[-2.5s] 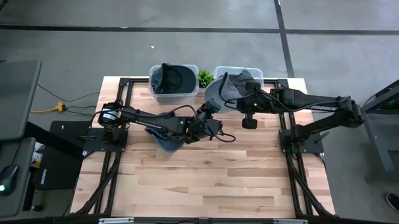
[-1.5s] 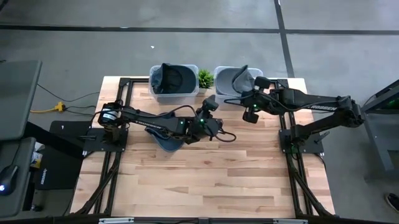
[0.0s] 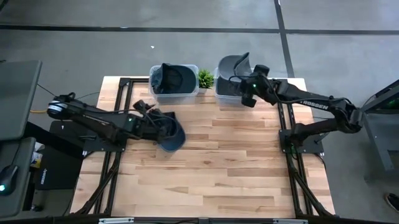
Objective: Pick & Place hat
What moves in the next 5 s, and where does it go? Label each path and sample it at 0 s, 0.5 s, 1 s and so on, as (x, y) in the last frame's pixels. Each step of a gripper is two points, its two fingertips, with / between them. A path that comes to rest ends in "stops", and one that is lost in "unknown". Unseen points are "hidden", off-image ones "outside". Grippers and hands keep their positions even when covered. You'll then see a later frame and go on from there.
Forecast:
gray baseball cap: (235, 70) (235, 73) (236, 76) (237, 79) (237, 82) stops
robot's left gripper: (156, 104)/(163, 112) (171, 116)/(177, 125) (176, 118)/(181, 127) (176, 119)/(181, 129) (176, 120)/(181, 129) (176, 120)/(181, 129) (176, 120)/(181, 129) (173, 119)/(179, 128) (159, 115)/(167, 122) (146, 124)/(155, 127) (147, 127)/(151, 136)
robot's right gripper: (245, 81)/(245, 81) (244, 85)/(244, 85) (245, 90)/(246, 87) (245, 94)/(247, 88) (248, 93)/(250, 86) (247, 93)/(250, 86) (251, 92)/(254, 84) (254, 104)/(257, 96) (248, 122)/(249, 114) (235, 139)/(235, 130) (233, 148)/(232, 140)

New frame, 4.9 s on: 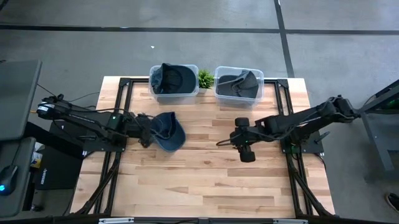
blue baseball cap: (166, 132) (166, 132) (166, 132) (166, 132) (166, 132) (167, 131) (168, 131) (169, 130) (171, 130) (180, 126) (194, 128)
robot's left gripper: (145, 125)/(151, 133) (149, 131)/(151, 141) (153, 130)/(162, 135) (148, 131)/(158, 132) (150, 132)/(160, 130) (152, 132)/(161, 127) (154, 132)/(162, 126) (157, 128)/(160, 125) (160, 128)/(160, 127) (169, 123)/(169, 123) (183, 123)/(183, 123)
robot's right gripper: (233, 148)/(232, 139) (232, 147)/(231, 138) (233, 147)/(232, 139) (239, 151)/(239, 143) (238, 154)/(238, 145) (238, 159)/(237, 150) (234, 153)/(234, 144) (234, 155)/(235, 146) (236, 159)/(236, 150) (238, 163)/(237, 153) (240, 166)/(239, 157)

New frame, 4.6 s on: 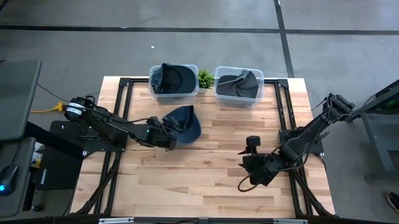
blue baseball cap: (183, 125) (197, 129) (209, 136) (211, 113) (214, 103) (217, 95) (221, 92) (224, 89) stops
robot's left gripper: (171, 123)/(172, 123) (187, 125)/(187, 124) (197, 128)/(198, 128) (199, 110)/(199, 110) (199, 98)/(199, 98) (204, 93)/(204, 93) (207, 89)/(207, 89) (212, 86)/(212, 86) (213, 87)/(213, 87) stops
robot's right gripper: (239, 164)/(238, 155) (239, 164)/(238, 155) (238, 157)/(235, 150) (229, 145)/(232, 136) (233, 137)/(239, 129) (238, 135)/(244, 130) (237, 137)/(238, 128) (233, 122)/(235, 114) (231, 119)/(234, 110) (230, 117)/(233, 110) (232, 114)/(233, 110)

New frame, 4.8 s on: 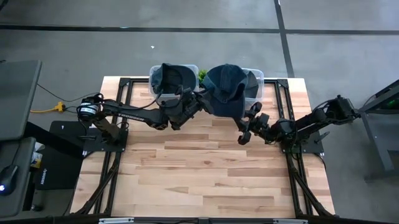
blue baseball cap: (224, 90) (224, 89) (221, 94) (221, 95) (223, 93) (223, 98) (220, 111) (219, 117) (223, 124) (224, 131) (223, 125)
robot's left gripper: (213, 88)/(214, 88) (213, 89)/(214, 89) (215, 92)/(216, 93) (216, 93)/(217, 94) (216, 93)/(222, 100) (208, 95)/(216, 105) (192, 96)/(201, 106) (186, 99)/(195, 109) (188, 103)/(197, 112) (187, 102)/(196, 111) (182, 98)/(191, 104)
robot's right gripper: (231, 116)/(233, 110) (233, 110)/(234, 108) (232, 111)/(232, 110) (232, 110)/(232, 110) (236, 106)/(236, 106) (240, 106)/(240, 106) (235, 116)/(235, 116) (235, 119)/(235, 119) (239, 123)/(239, 123) (241, 127)/(241, 127) (243, 124)/(243, 124)

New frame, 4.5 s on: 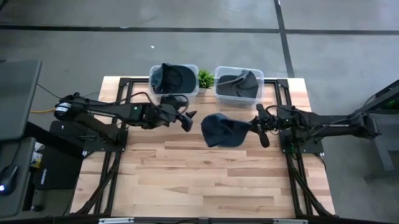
blue baseball cap: (224, 131) (223, 125) (221, 120) (219, 115) (216, 110) (213, 104) (210, 101) (209, 101) (209, 101) (201, 99) (192, 91)
robot's left gripper: (187, 102)/(196, 111) (182, 98)/(191, 104) (180, 93)/(189, 96) (184, 88)/(191, 89) (188, 94)/(194, 98) (188, 91)/(194, 96) (195, 93)/(201, 98) (198, 96)/(200, 98) (199, 96)/(199, 96) (198, 95)/(198, 95) (195, 79)/(195, 79)
robot's right gripper: (241, 127)/(241, 127) (243, 124)/(243, 124) (243, 120)/(243, 120) (237, 112)/(237, 112) (238, 100)/(238, 100) (233, 101)/(233, 101) (226, 102)/(226, 101) (227, 100)/(226, 100) (227, 101)/(226, 100) (239, 97)/(240, 89) (256, 110)/(257, 102)

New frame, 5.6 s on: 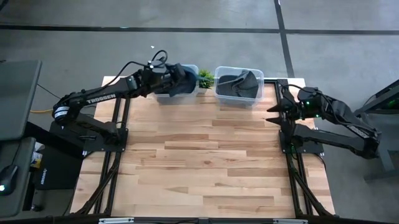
blue baseball cap: (181, 81) (176, 80) stops
robot's left gripper: (184, 72)/(184, 72) (176, 71)/(176, 71) (167, 74)/(167, 73) (166, 76)/(172, 76) (167, 74)/(178, 76) (168, 73)/(179, 75) (168, 73)/(182, 78) (162, 69)/(176, 70) (156, 66)/(170, 66) (161, 77)/(173, 78) (152, 75)/(165, 75)

